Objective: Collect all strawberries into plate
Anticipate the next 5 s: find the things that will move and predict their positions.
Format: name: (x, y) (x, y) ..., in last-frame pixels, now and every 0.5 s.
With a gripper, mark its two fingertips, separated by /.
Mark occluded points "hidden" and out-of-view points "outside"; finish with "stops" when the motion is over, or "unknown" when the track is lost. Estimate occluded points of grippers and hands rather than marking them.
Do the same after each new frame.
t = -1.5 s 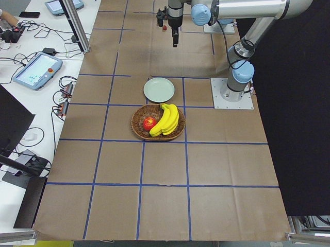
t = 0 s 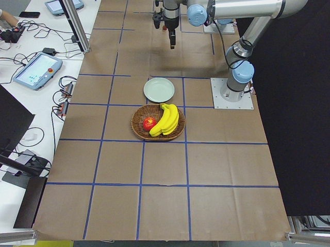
red strawberry: (164, 28) (164, 28) (164, 28) hidden hidden hidden (148, 44) (148, 46) (149, 49) (149, 51) (149, 51)
robot's left gripper: (173, 49)/(171, 39) (173, 49)/(171, 39) (172, 49)/(171, 39) (173, 50)/(171, 39) (173, 50)/(171, 40) (173, 51)/(171, 41) (172, 51)/(171, 41) (173, 51)/(171, 41) (173, 51)/(171, 41) (171, 55)/(170, 45) (161, 56)/(160, 46)
robot's right gripper: (167, 24)/(167, 17) (166, 30)/(166, 24) (166, 31)/(166, 26) (164, 29)/(164, 26) (160, 24)/(160, 22) (152, 23)/(153, 20) (148, 45)/(149, 42) (149, 53)/(150, 51) (149, 46)/(151, 40) (151, 22)/(153, 15) (155, 14)/(156, 8)

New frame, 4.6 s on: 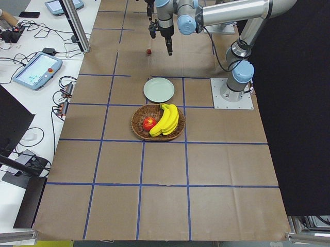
red strawberry: (149, 51) (149, 51) (149, 51) (149, 52) (149, 52) (149, 52) (148, 53) (150, 61) (155, 75) (159, 88) (160, 93)
robot's left gripper: (171, 55)/(169, 45) (160, 56)/(159, 46) (149, 53)/(149, 44) (146, 55)/(146, 47) (148, 56)/(148, 48) (148, 55)/(149, 49) (147, 53)/(147, 50) (151, 64)/(152, 61) (159, 86)/(161, 83) (160, 92)/(162, 88) (159, 93)/(162, 85)
robot's right gripper: (151, 20)/(153, 13) (156, 15)/(157, 8) (159, 23)/(160, 17) (160, 26)/(160, 19) (159, 26)/(159, 21) (157, 23)/(157, 20) (152, 14)/(153, 12) (151, 19)/(151, 16) (151, 37)/(151, 34) (147, 50)/(148, 47) (147, 54)/(148, 51)

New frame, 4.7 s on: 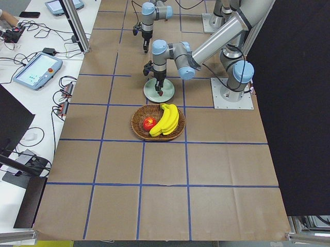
red strawberry: (146, 51) (146, 52) hidden hidden hidden (146, 52) (146, 52) (149, 58) (153, 68) (157, 76) (159, 82)
red strawberry: (166, 17) (166, 17) hidden hidden hidden hidden (166, 17) (166, 17) (165, 17) (164, 18) (157, 21)
robot's left gripper: (160, 93)/(162, 88) (158, 93)/(161, 84) (157, 88)/(159, 78) (153, 71)/(154, 61) (147, 56)/(147, 47) (146, 54)/(146, 45) (146, 56)/(147, 49) (145, 54)/(145, 50) (148, 61)/(148, 58) (159, 82)/(160, 78) (161, 90)/(162, 86)
robot's right gripper: (147, 53)/(148, 50) (147, 53)/(149, 48) (147, 33)/(149, 26) (150, 14)/(151, 7) (160, 7)/(160, 0) (165, 15)/(165, 9) (167, 20)/(166, 13) (167, 21)/(167, 15) (167, 20)/(167, 18) (165, 17)/(165, 15) (159, 8)/(159, 6)

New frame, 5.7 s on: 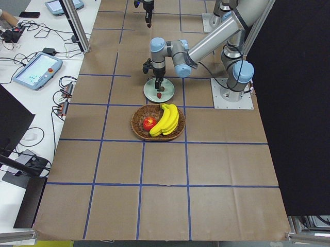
red strawberry: (149, 25) hidden hidden hidden hidden (149, 54) (149, 54) (147, 52) (147, 55) (149, 66) (154, 85)
robot's left gripper: (159, 91)/(162, 82) (158, 87)/(160, 77) (156, 81)/(158, 71) (154, 71)/(155, 61) (152, 61)/(153, 52) (149, 55)/(151, 46) (150, 56)/(151, 48) (148, 54)/(149, 50) (144, 51)/(145, 47) (150, 69)/(151, 66) (155, 87)/(157, 83)
robot's right gripper: (150, 26)/(151, 24) (148, 47)/(149, 44) (149, 53)/(150, 51) (148, 42)/(151, 35) (151, 15)/(153, 7) outside outside outside stops

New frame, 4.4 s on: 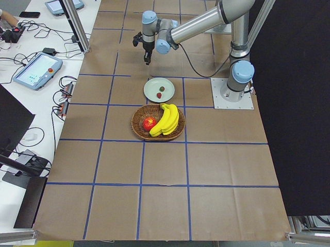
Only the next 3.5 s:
red strawberry: (147, 63) (153, 81) (156, 89) stops
robot's left gripper: (148, 65)/(149, 61) (155, 86)/(156, 82) (154, 90)/(158, 82) (153, 76)/(155, 66) (154, 44)/(156, 34) (159, 28)/(160, 18) (159, 33)/(158, 23) (161, 35)/(160, 25)

